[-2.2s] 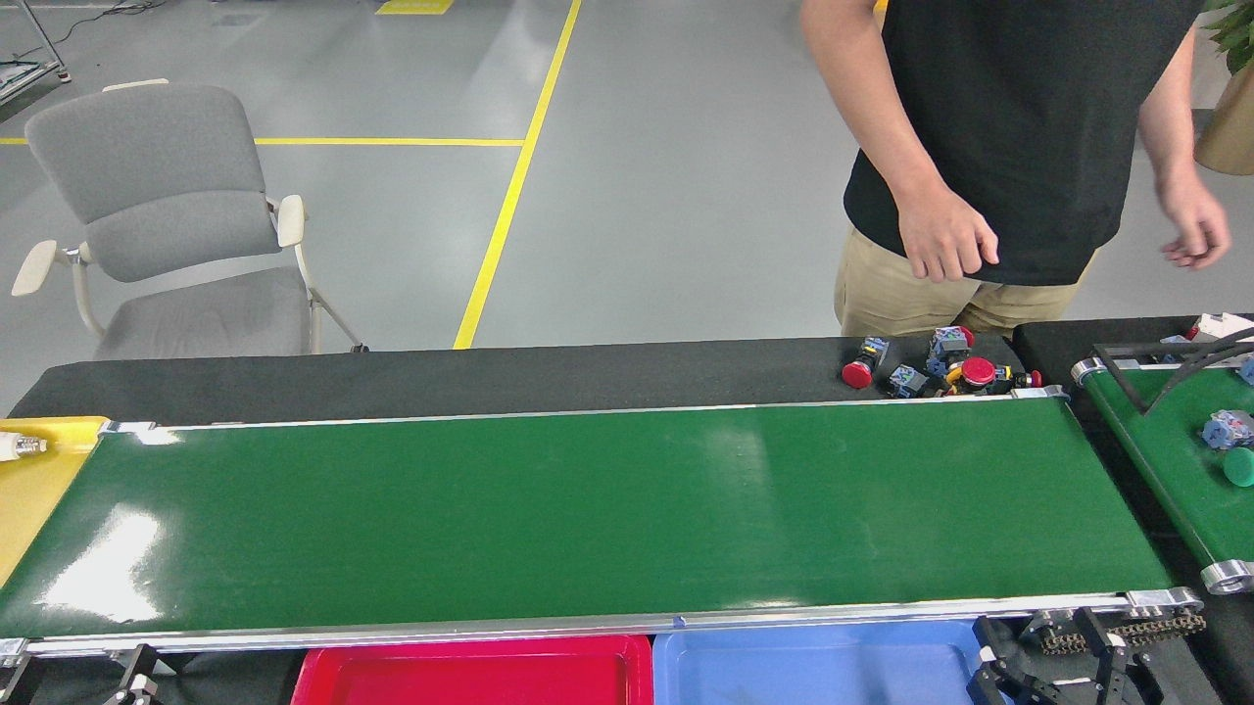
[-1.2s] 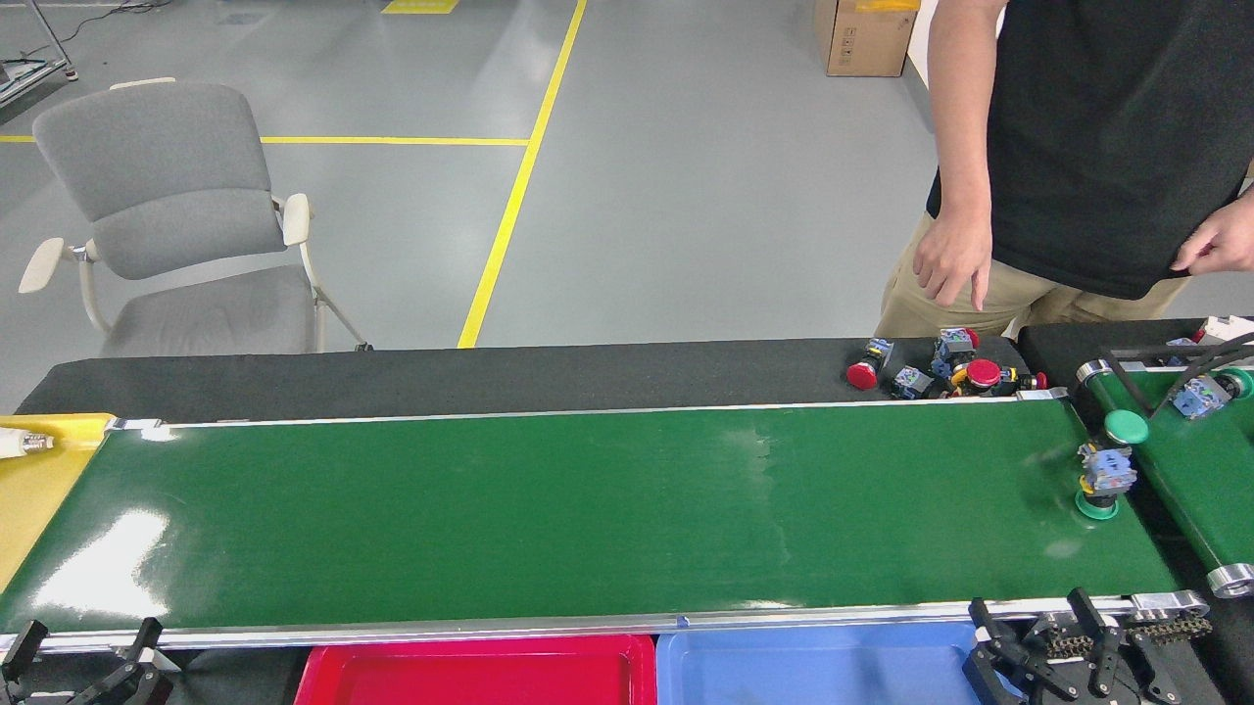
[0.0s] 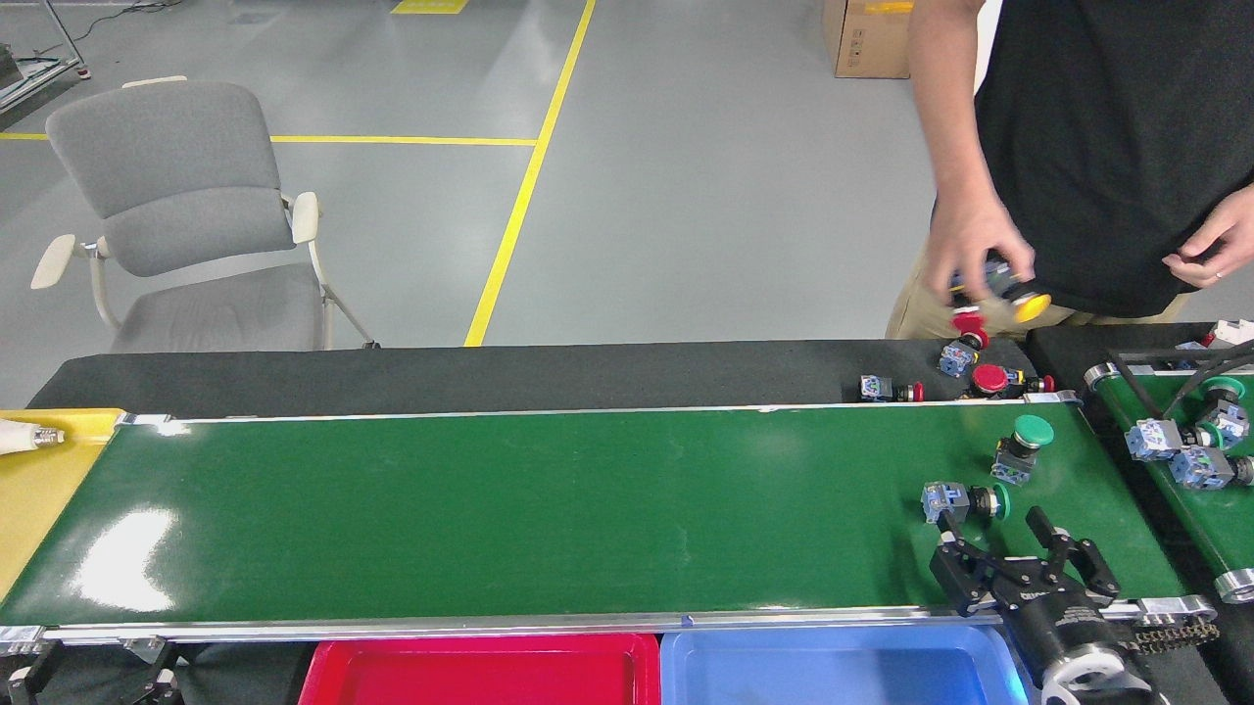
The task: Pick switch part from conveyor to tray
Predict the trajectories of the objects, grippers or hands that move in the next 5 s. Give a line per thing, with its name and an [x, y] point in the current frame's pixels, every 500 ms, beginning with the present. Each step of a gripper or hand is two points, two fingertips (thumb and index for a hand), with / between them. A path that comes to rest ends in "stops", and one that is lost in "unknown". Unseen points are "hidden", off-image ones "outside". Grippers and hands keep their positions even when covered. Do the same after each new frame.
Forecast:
green push-button switch: [964, 503] [898, 496] [851, 495] [590, 664] hidden hidden hidden hidden hidden hidden hidden
green push-button switch: [1021, 448] [978, 451] [932, 452] [891, 450] [840, 452] [790, 451] [755, 453] [716, 455] [677, 456] [634, 456] [573, 459]
green push-button switch: [1170, 439] [1046, 447] [987, 454] [946, 454] [896, 454] [846, 453] [814, 455] [780, 450] [748, 441] [719, 441] [660, 443]
green push-button switch: [1211, 468] [1099, 477] [999, 490] [958, 490] [907, 489] [857, 488] [821, 488] [789, 476] [763, 463] [549, 652] hidden
green push-button switch: [1223, 411] [1185, 426] [1128, 453] [1007, 433] [960, 432] [911, 431] [881, 436] [846, 437] [811, 439] [768, 439] [709, 439]
yellow push-button switch: [1015, 290] hidden hidden hidden hidden [1201, 442] [1127, 465] [1039, 489] [993, 495] [950, 495] [886, 490]
red push-button switch: [966, 304] hidden [1248, 425] [1211, 429] [1168, 452] [1100, 482] [1052, 509] [1012, 513] [973, 517] [928, 517] [864, 511]
red push-button switch: [962, 352] [962, 352] [962, 352] [958, 352] [976, 326] [993, 290] hidden [1229, 446] [1186, 453] [1120, 527] [1052, 527]
red push-button switch: [1025, 382] [1025, 382] [1025, 382] [1021, 382] [1049, 349] [1082, 305] hidden hidden [1252, 433] [1223, 439] [1164, 438]
red push-button switch: [891, 390] [891, 390] [891, 390] [888, 390] [884, 388] [879, 387] [888, 389] [979, 355] [1164, 280] hidden hidden
red push-button switch: [988, 384] [988, 384] [987, 384] [984, 384] [977, 381] [971, 380] [982, 383] [1070, 352] [1250, 286] hidden [1230, 388]
hand on the left: [1027, 276]/[978, 302] [1219, 306]/[1233, 319] [1118, 246]/[1098, 257] [982, 297]/[963, 301] [1001, 313]/[955, 317] [1099, 285]/[1074, 310] [1072, 334]/[1053, 356] [982, 338]/[953, 343] [1183, 257]/[1146, 294] [1244, 317]/[1233, 339] [1140, 307]/[1121, 327]
hand on the right: [1183, 253]/[1166, 262] outside outside [1169, 287]/[1188, 293] [1079, 293]/[1069, 320] [1084, 268]/[1068, 284] outside [1080, 300]/[1080, 335] outside outside outside
robot's left gripper: [63, 645]/[167, 649] [65, 646]/[169, 650] [66, 646]/[170, 650] [67, 649]/[171, 651] [72, 640]/[172, 638] [74, 629]/[174, 627] [77, 626]/[176, 624] [79, 626]/[178, 624] [80, 623]/[179, 622] [88, 620]/[186, 620] [330, 511]/[411, 541]
robot's right gripper: [1025, 514]/[942, 518] [931, 495]/[858, 507] [869, 483]/[859, 485] [611, 633]/outside [746, 568]/[674, 609] [964, 559]/[875, 553] [880, 500]/[800, 505] [807, 466]/[766, 470] [765, 470]/[761, 471] [602, 626]/[528, 696] [858, 594]/[768, 604]

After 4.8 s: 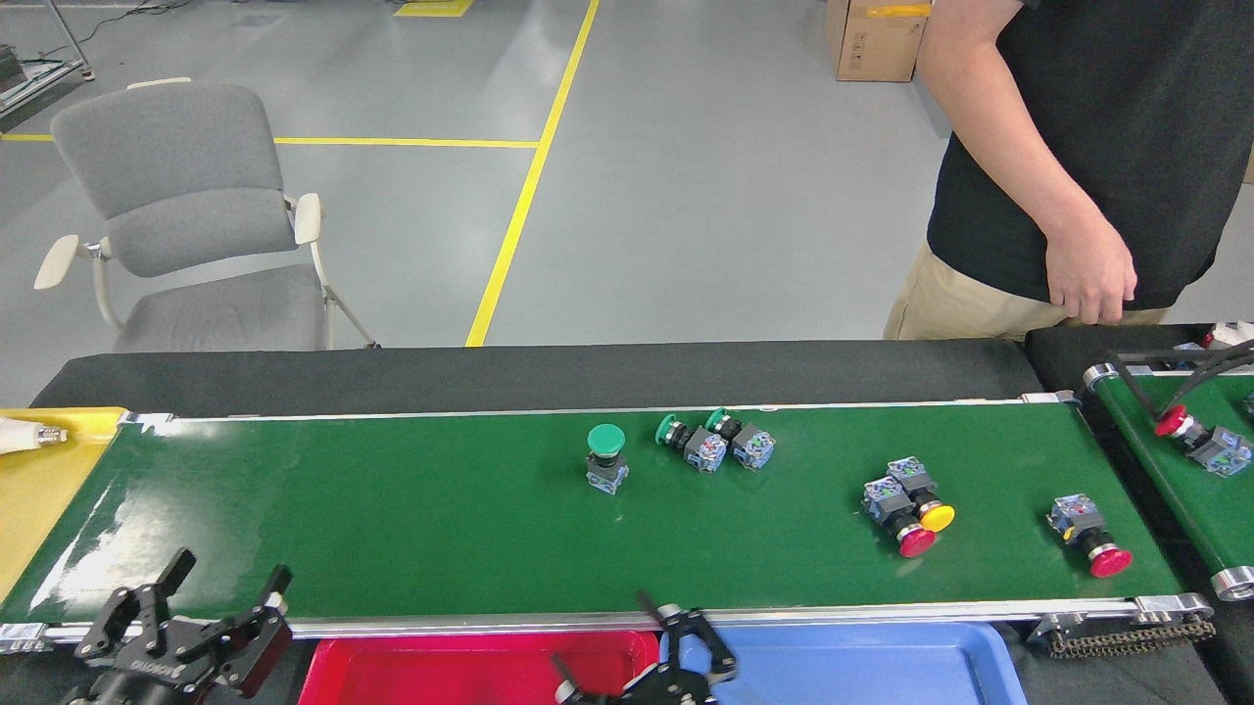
green push-button switch: [605, 456] [538, 462] [502, 464] [519, 472] [521, 596] [507, 701] hidden [486, 703] [489, 703] [484, 703] hidden
green push-button switch: [692, 443] [626, 443] [592, 445] [571, 443] [539, 444] [501, 443] [425, 455] [384, 457] [348, 454] [298, 452] [242, 449]
green push-button switch: [741, 439] [675, 439] [641, 441] [619, 439] [588, 440] [551, 441] [478, 450] [435, 451] [400, 450] [353, 447] [323, 473]
yellow push-button switch: [919, 493] [850, 486] [814, 488] [784, 486] [690, 538] [581, 646] [545, 679] [547, 679] [551, 676] [544, 676] [539, 675]
red push-button switch: [897, 515] [828, 508] [790, 509] [755, 500] [660, 558] hidden hidden hidden hidden hidden hidden
red push-button switch: [1087, 535] [1013, 520] [976, 523] [950, 534] [915, 541] [872, 544] [797, 537] [752, 537] [707, 542] [628, 572] [517, 701]
red push-button switch: [1203, 441] [1121, 435] [1038, 462] [1018, 474] [989, 481] [951, 483] [875, 474] [831, 474] [792, 478] [739, 478] [684, 480]
red push-button switch: hidden [1176, 398] [1158, 407] [1127, 448] [1096, 479] [1061, 490] [981, 477] [938, 476] [900, 479] [845, 478] [792, 479]
red push-button switch: [1252, 407] [1207, 366] [1182, 376] [1191, 409] [1181, 436] [1131, 451] [1034, 437] [990, 437] [955, 440] [899, 438] [843, 436]
red push-button switch: hidden hidden hidden hidden [1236, 480] [1197, 488] [1075, 479] [1020, 481] [984, 487] [927, 483] [870, 481]
white circuit breaker: hidden hidden hidden hidden hidden [1248, 429] [1189, 416] [1162, 428] [1115, 448] [1030, 454] [973, 452]
white circuit breaker: [1232, 335] [1184, 318] hidden hidden hidden hidden [1246, 374] [1233, 386] [1201, 398] [1164, 408] [1121, 417]
hand on the left: [1131, 298]/[1111, 321] [1149, 316]/[1131, 334] [1252, 304]/[1240, 321] [1125, 329]/[1115, 342] [1066, 347]/[1047, 355] [1072, 354]/[1045, 358] [1029, 339]/[1002, 344] [1025, 337]/[998, 343] [1026, 332]/[999, 345] [1012, 326]/[985, 348] [995, 322]/[969, 344]
hand on the right: outside [1146, 296]/[1211, 315] outside outside outside outside outside [1180, 323]/[1219, 329] [1181, 326]/[1220, 330] [1164, 316]/[1199, 322] [1144, 298]/[1161, 305]
robot's left gripper: [197, 553]/[285, 570] [440, 497]/[514, 531] [468, 466]/[535, 493] [507, 462]/[507, 462] [488, 598]/[545, 667] [334, 600]/[411, 632] [280, 563]/[366, 580] [357, 472]/[432, 481] [358, 475]/[429, 478] [322, 464]/[395, 458] [289, 454]/[311, 449]
robot's right gripper: [644, 599]/[565, 655] [907, 572]/[817, 571] [859, 518]/[777, 523] [773, 476]/[747, 479] [715, 494]/[705, 496] [571, 637]/outside [824, 591]/[738, 612] [848, 565]/[763, 579] [709, 528]/[692, 533] [624, 556]/[591, 576] [583, 601]/[510, 676]

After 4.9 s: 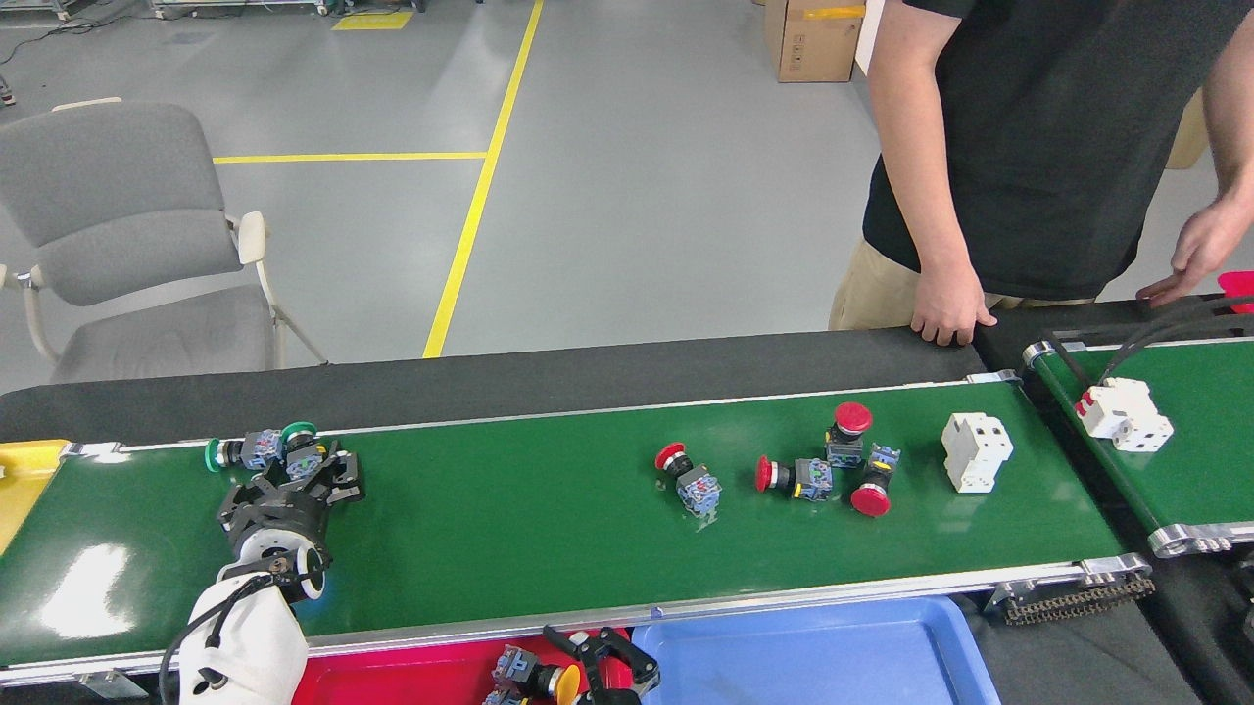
green push-button switch: [245, 450] [227, 442] [217, 431] [208, 418] [151, 425] [93, 441] [38, 465] [52, 453] [150, 401] [157, 397] [112, 419]
green push-button switch: [304, 452] [425, 585] [497, 668] [494, 671] [484, 676] [476, 679] [462, 684] [472, 680] [518, 663] [524, 662] [500, 668]
yellow push-button switch: [537, 676] [553, 673] [573, 671] [590, 668] [580, 669] [580, 660] [569, 663] [579, 664] [624, 657] [626, 656] [604, 659]
red push-button switch: [519, 701] [507, 701] [513, 701] [545, 701] [535, 703] hidden hidden hidden [566, 701] [562, 701] [539, 703]
red push-button switch: [688, 480] [663, 482] [645, 484] [621, 486] [563, 487] [510, 490] [445, 498] [438, 492] [480, 623] [417, 689] [379, 702]
red push-button switch: [796, 478] [771, 484] [753, 488] [729, 491] [673, 489] [619, 489] [554, 494] [523, 494] [540, 480] [501, 476] [432, 486]
red push-button switch: [846, 435] [826, 442] [810, 449] [787, 456] [730, 453] [676, 452] [611, 455] [580, 456] [600, 449] [561, 445] [490, 451]
red push-button switch: [874, 480] [852, 490] [835, 497] [806, 507] [723, 530] [614, 635] [553, 696] [566, 695] [609, 688] [610, 687] [587, 692]
white circuit breaker: [976, 450] [956, 463] [942, 473] [922, 483] [862, 479] [806, 477] [739, 475] [707, 478] [724, 481] [700, 469] [773, 443]
white circuit breaker: [1125, 413] [1102, 439] [1091, 465] [1077, 487] [1018, 480] [962, 474] [896, 466] [868, 472] [890, 492] [849, 492] [778, 485]
hand on the left: [991, 321]/[966, 343] [1016, 328]/[988, 350] [1046, 338]/[1014, 360] [1077, 349]/[1044, 371] [1062, 343]/[1031, 363] [1045, 337]/[1017, 357] [1012, 326]/[987, 347] [1030, 331]/[1004, 352] [1124, 368]/[1092, 387] [1130, 369]/[1097, 388] [1086, 352]/[1056, 373]
hand on the right: [1140, 296]/[1156, 302] [1165, 310]/[1189, 321] [1187, 319]/[1215, 335] outside [1221, 351]/[1244, 354] [1207, 343]/[1236, 350] [1170, 327]/[1203, 332] [1190, 336]/[1224, 340] outside outside outside
robot's left gripper: [294, 456]/[330, 447] [369, 502]/[388, 507] [435, 581]/[501, 638] [211, 587]/[306, 591] [354, 540]/[435, 567] [445, 505]/[519, 529] [415, 500]/[482, 513] [446, 496]/[448, 496] [459, 593]/[516, 657] [292, 552]/[373, 569] [219, 569]/[307, 570]
robot's right gripper: [554, 633]/outside [951, 580]/[861, 586] [945, 552]/[857, 556] [828, 492]/[782, 496] [778, 496]/[770, 498] [590, 634]/outside [824, 582]/[747, 612] [839, 534]/[759, 557] [757, 478]/[683, 505] [687, 467]/[686, 467] [773, 426]/[768, 428]

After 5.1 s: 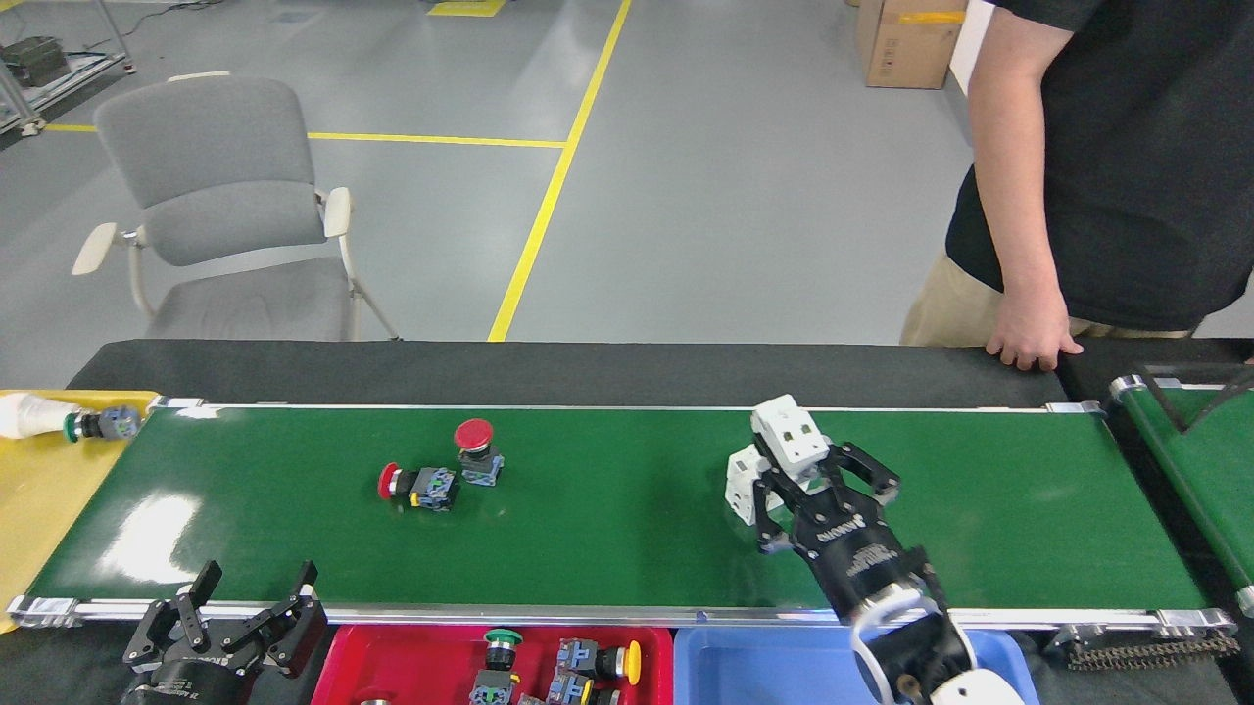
green push-button switch: [104, 423] hidden hidden hidden [0, 495] stops
green push-button switch: [496, 670] [434, 694] [431, 695] [435, 693] [443, 691] stops
yellow push-button switch: [600, 660] [536, 677] [533, 678] [537, 676] [544, 676] stops
red push-button switch: [419, 488] [276, 534] [224, 529] [196, 525] [290, 648] [417, 703] [397, 696] stops
red push-button switch: [478, 452] [336, 490] [283, 495] [244, 494] [322, 499] [292, 495] [242, 503] [191, 511] [144, 514] [99, 518] [56, 522]
red push-button switch: [582, 693] [520, 703] [517, 703] [521, 703] [529, 703] stops
white circuit breaker: [790, 439] [889, 623] [851, 625] [850, 625] [860, 632] stops
white circuit breaker: [766, 484] [637, 482] [587, 488] [553, 491] [518, 497] [486, 499] [436, 507] [383, 513] [347, 511] [328, 505] [424, 535]
hand on the left: [1078, 349]/[1048, 370] [956, 309]/[933, 331] [950, 307]/[927, 329] [952, 309]/[929, 331] [967, 313]/[942, 335] [984, 317]/[958, 339] [982, 317]/[958, 339] [974, 313]/[948, 335] [971, 312]/[945, 332] [962, 309]/[936, 323] [898, 279]/[876, 286]
hand on the right: outside [1097, 302]/[1136, 300] [1095, 302]/[1135, 300] [1099, 300]/[1138, 298] [1118, 307]/[1155, 307] [1134, 317]/[1172, 317] [1133, 315]/[1170, 315] [1123, 310]/[1160, 310] [1123, 310]/[1160, 309] [1123, 311]/[1160, 309] [1058, 290]/[1085, 294]
robot's left gripper: [223, 567]/[312, 568] [222, 575]/[309, 573] [207, 541]/[290, 529] [198, 519]/[216, 514] [299, 636]/[331, 649] [281, 685]/outside [137, 678]/[233, 670] [254, 529]/[329, 554] [258, 528]/[328, 543] [296, 505]/[320, 509] [340, 509]/[347, 511]
robot's right gripper: [810, 441]/[802, 443] [918, 616]/[853, 631] [932, 583]/[841, 598] [905, 581]/[816, 591] [939, 595]/[851, 612] [976, 602]/[891, 624] [968, 606]/[885, 629] stops

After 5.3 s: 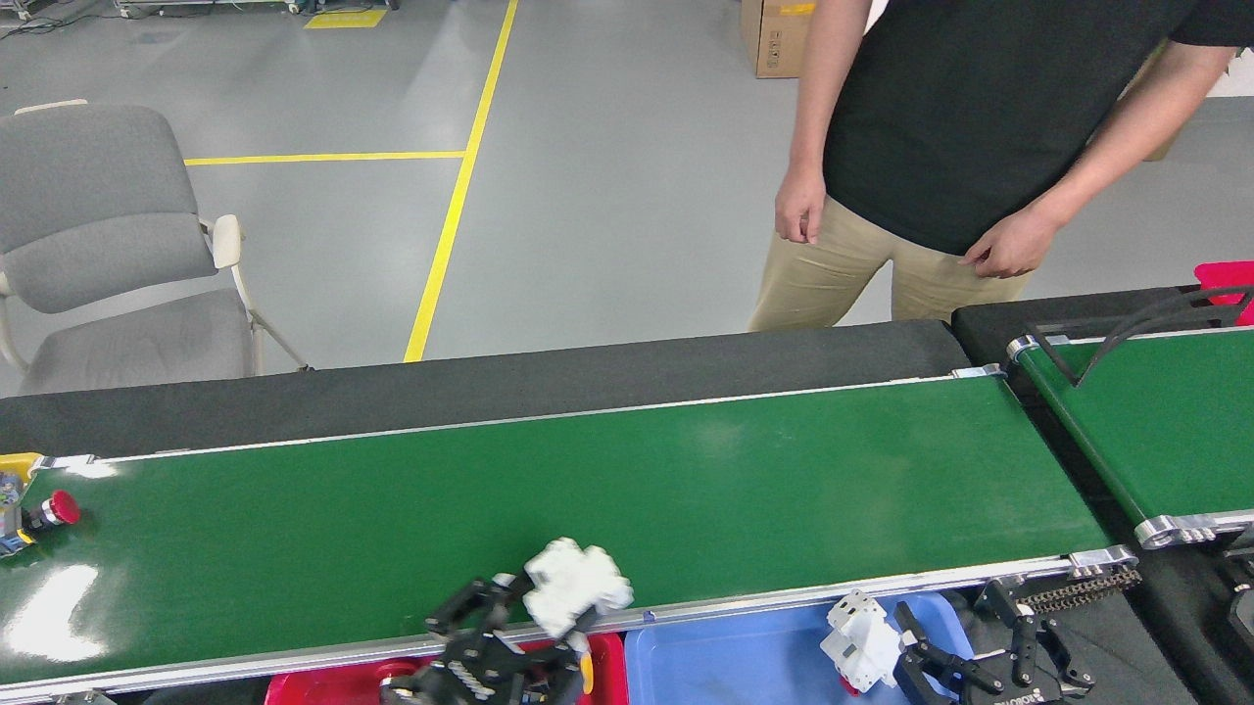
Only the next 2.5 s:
green push-button switch: [451, 689] [449, 689] [454, 689] [461, 686] [481, 681] [486, 680]
yellow push-button switch: [551, 674] [549, 674] [554, 676] [560, 673] [581, 669] [586, 668]
red push-button switch: [396, 693] [394, 693] [400, 693] [406, 690] [426, 683] [431, 680]
red push-button switch: [33, 523] [3, 499] [6, 496] [7, 498] [6, 512] [18, 376]
red push-button switch: hidden [533, 701] [539, 701] [544, 701] [563, 699] [568, 697]
white circuit breaker: [864, 640] [864, 642] [870, 646] [876, 648] [896, 658] [899, 660]
white circuit breaker: [576, 584] [714, 669] [715, 683] [721, 684] [741, 689] [745, 689]
hand on the left: [815, 239]/[799, 241] [666, 217]/[656, 224] [574, 214]/[564, 229] [226, 341]/[195, 358] [46, 491]/[16, 533] [67, 394]/[16, 421]
hand on the right: [966, 259]/[978, 272] [863, 251]/[875, 259] [677, 308]/[689, 320] [581, 320]/[593, 331] [605, 261]/[619, 270] [617, 300]/[633, 304]
robot's left gripper: [567, 580]/[575, 587] [678, 611]/[751, 682] [57, 685]/[171, 665] outside [72, 675]/[177, 674] [61, 632]/[167, 632]

